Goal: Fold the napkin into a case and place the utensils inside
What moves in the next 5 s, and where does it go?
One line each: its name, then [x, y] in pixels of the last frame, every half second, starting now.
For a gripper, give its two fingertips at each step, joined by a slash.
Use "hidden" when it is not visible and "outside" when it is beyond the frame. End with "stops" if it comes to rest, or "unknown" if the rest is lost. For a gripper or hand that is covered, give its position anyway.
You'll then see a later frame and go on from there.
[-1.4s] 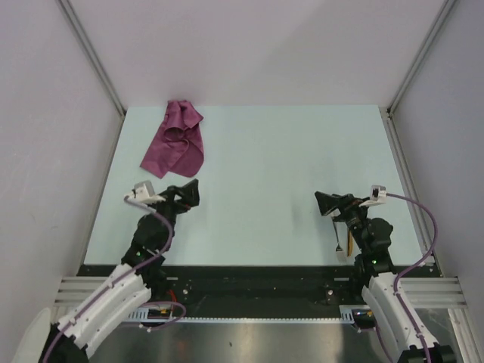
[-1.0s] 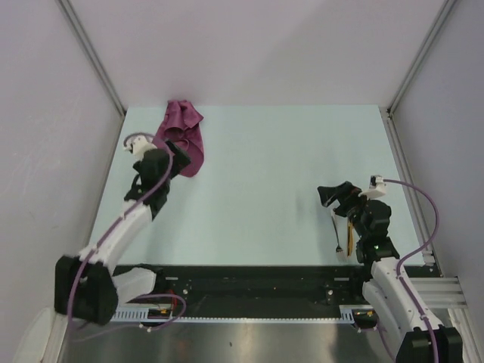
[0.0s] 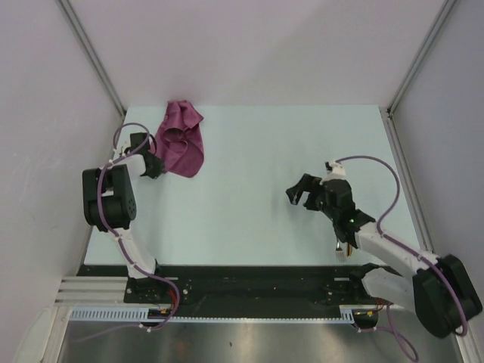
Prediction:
magenta cloth napkin: [177, 144] [182, 156] [188, 169] [193, 180] [199, 181] [204, 184] [204, 191] [204, 198] [222, 198] [229, 187] [231, 184]
robot's left gripper: [163, 171]/[163, 171] [192, 203]/[192, 203] [190, 217]/[190, 217] [193, 220]/[193, 220] [194, 221]/[194, 221] [160, 138]/[160, 138] [96, 126]/[96, 126] [97, 130]/[97, 130] [173, 127]/[173, 127] [191, 125]/[193, 121] [176, 135]/[186, 122]
robot's right gripper: [288, 190]/[308, 194] [245, 179]/[264, 180] [216, 209]/[230, 212] [214, 212]/[222, 217] [218, 218]/[218, 218] [247, 170]/[247, 170] [280, 184]/[280, 184] [274, 162]/[274, 162] [292, 142]/[292, 142] [295, 131]/[296, 131] [294, 141]/[305, 144]

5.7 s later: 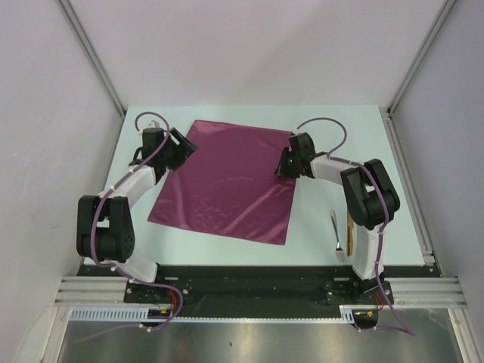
magenta cloth napkin: [231, 184] [257, 191] [264, 193] [262, 192] [260, 191] stops
robot's left gripper: [185, 160]/[196, 148] [190, 157]/[201, 148] [215, 181]/[220, 175] [190, 191]/[195, 182] [204, 168]/[214, 159] [185, 203]/[198, 193] [172, 225]/[183, 215] [169, 228]/[182, 218] [169, 227]/[182, 217] [171, 230]/[185, 220] [171, 225]/[182, 217]
robot's right gripper: [277, 174]/[280, 175] [307, 185]/[313, 187] [278, 163]/[290, 165] [245, 151]/[257, 150] [233, 147]/[247, 146] [277, 183]/[300, 182] [310, 248]/[319, 250] [305, 255]/[312, 258] [305, 250]/[314, 254] [308, 252]/[309, 252] [308, 251]/[308, 251]

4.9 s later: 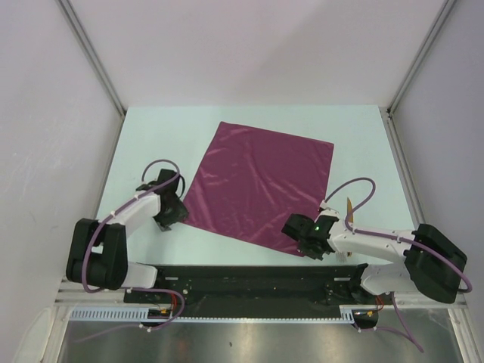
magenta cloth napkin: [258, 190] [258, 190] [259, 188] [240, 183] [215, 175] [208, 176] [187, 190] [246, 182] [262, 167] [261, 167] [254, 171]
robot's left gripper: [170, 228]/[182, 220] [177, 218]/[178, 217] [180, 209]/[180, 209] [163, 161]/[163, 161] [141, 84]/[141, 84] [96, 89]/[96, 89] [127, 62]/[127, 62] [228, 88]/[228, 88] [243, 92]/[243, 92] [227, 113]/[227, 113] [206, 129]/[206, 129]
robot's right gripper: [308, 252]/[308, 252] [309, 250]/[309, 250] [307, 248]/[307, 248] [297, 207]/[297, 207] [309, 176]/[309, 176] [305, 196]/[305, 196] [294, 182]/[294, 182] [331, 167]/[331, 167] [332, 166]/[332, 166] [304, 169]/[304, 169] [291, 199]/[291, 199]

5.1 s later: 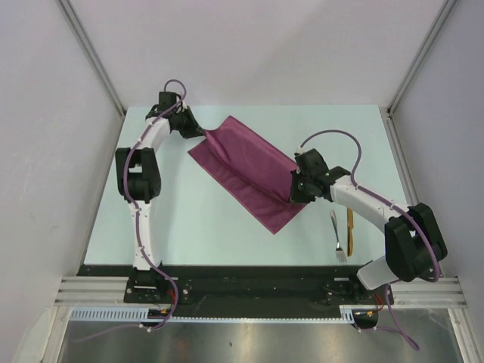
robot's left gripper: [205, 133]/[205, 133] [201, 141]/[201, 141] [198, 145]/[198, 145] [196, 147]/[196, 147] [193, 149]/[193, 149] [193, 150]/[193, 150] [192, 150]/[192, 150] [191, 151]/[194, 150] [184, 140]/[197, 135] [234, 177]/[234, 177] [267, 214]/[267, 214]
robot's right gripper: [289, 201]/[289, 201] [281, 212]/[281, 212] [280, 216]/[280, 216] [277, 220]/[277, 220] [274, 223]/[274, 223] [274, 225]/[274, 225] [273, 228]/[273, 228] [270, 228]/[273, 229] [285, 204]/[298, 207] [308, 191]/[309, 192] [311, 188]/[312, 189]

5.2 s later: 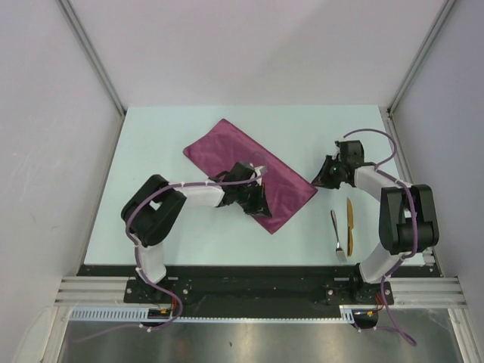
robot's left gripper: [272, 216]/[272, 216] [270, 224]/[270, 224] [275, 195]/[275, 195] [227, 145]/[227, 145] [213, 154]/[214, 154] [223, 173]/[229, 172] [269, 224]/[279, 233] [267, 223]/[275, 231] [270, 228]/[276, 235] [274, 231]/[274, 231] [275, 232]/[275, 232]
robot's right gripper: [313, 183]/[314, 184] [315, 187]/[316, 187] [309, 177]/[318, 180] [280, 199]/[287, 202] [310, 193]/[323, 200] [313, 188]/[321, 193] [311, 187]/[319, 192] [311, 188]/[318, 192] [310, 188]/[317, 192] [310, 188]/[315, 190] [314, 192]/[314, 192]

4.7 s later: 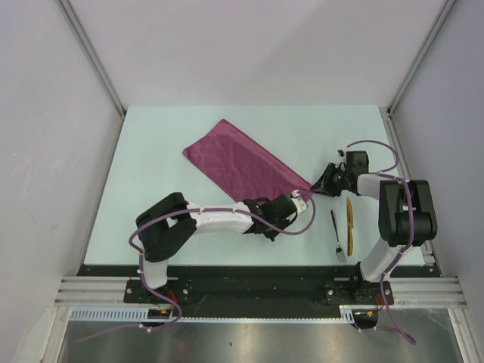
robot's left gripper: [274, 231]/[274, 231] [281, 235]/[281, 235] [273, 226]/[276, 229] [230, 180]/[250, 182] [183, 179]/[196, 169] [183, 170]/[191, 163] [183, 169]/[191, 162] [186, 167]/[188, 165] [191, 151]/[191, 151] [197, 137]/[197, 137] [195, 144]/[195, 144]
robot's right gripper: [312, 189]/[314, 190] [315, 192]/[315, 192] [316, 192]/[316, 192] [312, 194]/[326, 200] [286, 215]/[300, 220] [282, 228]/[290, 231] [281, 237]/[289, 239] [283, 239]/[285, 240] [283, 224]/[283, 224] [278, 221]/[278, 221] [273, 229]/[273, 229]

